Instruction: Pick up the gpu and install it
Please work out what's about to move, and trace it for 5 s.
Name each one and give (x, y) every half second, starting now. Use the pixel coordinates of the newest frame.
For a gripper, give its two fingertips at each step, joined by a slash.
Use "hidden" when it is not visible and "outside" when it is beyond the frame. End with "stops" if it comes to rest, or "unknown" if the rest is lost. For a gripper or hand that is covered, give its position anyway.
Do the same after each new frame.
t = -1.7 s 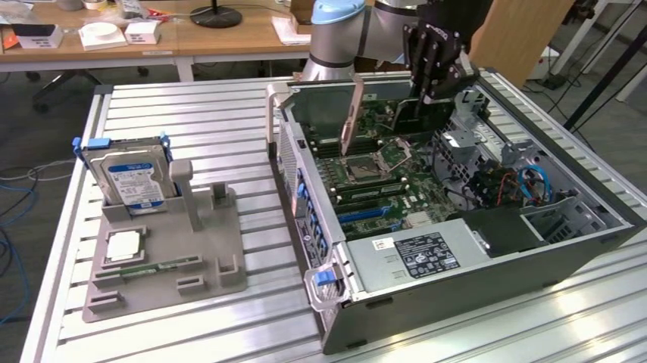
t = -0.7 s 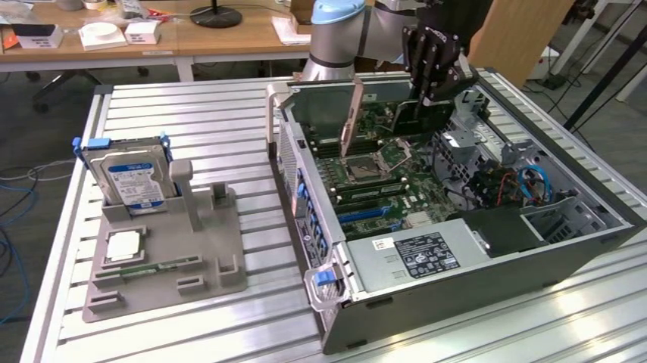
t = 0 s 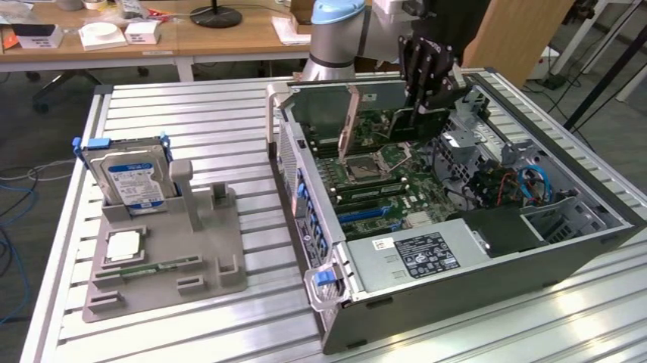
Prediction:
graphics card with metal bracket: (397, 126) (394, 132) (392, 137) (390, 143) (388, 149) (386, 154) (384, 159) (382, 163) (380, 168) (378, 171) (377, 173)
gripper: (411, 116)/(416, 123) (409, 121)/(414, 128) (407, 127)/(413, 134) (407, 133)/(412, 140) (406, 139)/(411, 147) (404, 145)/(409, 152) (401, 150)/(405, 157) (398, 155)/(402, 162) (395, 159)/(399, 167) (393, 163)/(397, 171) (392, 165)/(396, 172)

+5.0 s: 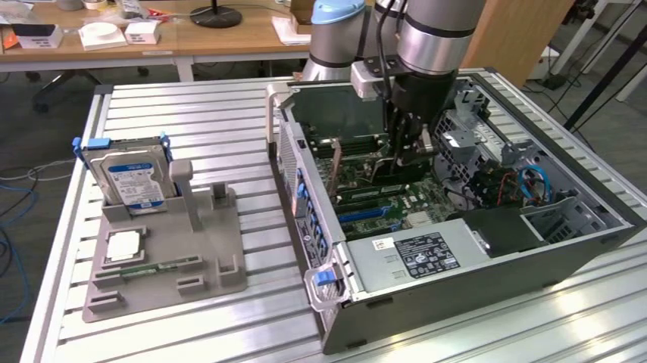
graphics card with metal bracket: (377, 173) (376, 177) (376, 181) (375, 184) (375, 187) (375, 188) (375, 189) (375, 192) (374, 193) stops
gripper: (392, 165)/(396, 172) (392, 166)/(395, 174) (390, 171)/(394, 178) (389, 176)/(393, 184) (389, 180)/(393, 188) (389, 180)/(393, 188) (389, 181)/(393, 189) (389, 184)/(393, 191) (388, 187)/(392, 194) (385, 189)/(388, 197) (384, 190)/(387, 198)

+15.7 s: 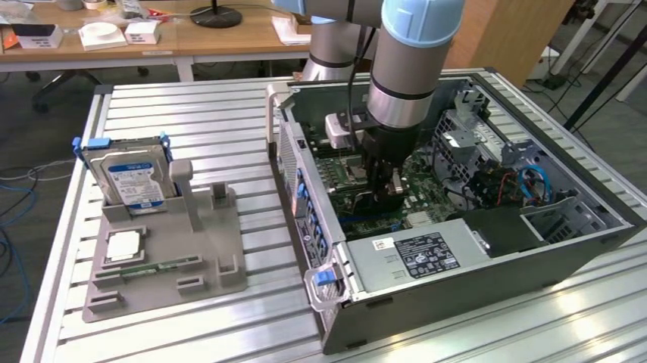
gripper: (371, 197)/(374, 205) (371, 197)/(374, 205) (371, 198)/(374, 205) (370, 200)/(373, 207) (369, 201)/(372, 208) (369, 201)/(372, 208) (367, 197)/(373, 212) (367, 194)/(375, 214) (368, 190)/(376, 209) (371, 181)/(379, 201) (372, 182)/(379, 198)

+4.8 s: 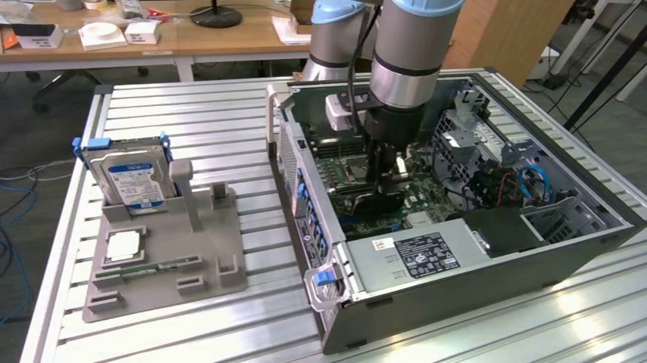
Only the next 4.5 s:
gripper: (371, 180)/(380, 200) (373, 185)/(377, 196) (375, 190)/(375, 190) (375, 190)/(375, 190) (375, 190)/(375, 190) (375, 190)/(375, 190) (370, 191)/(371, 191) (367, 192)/(367, 192) stops

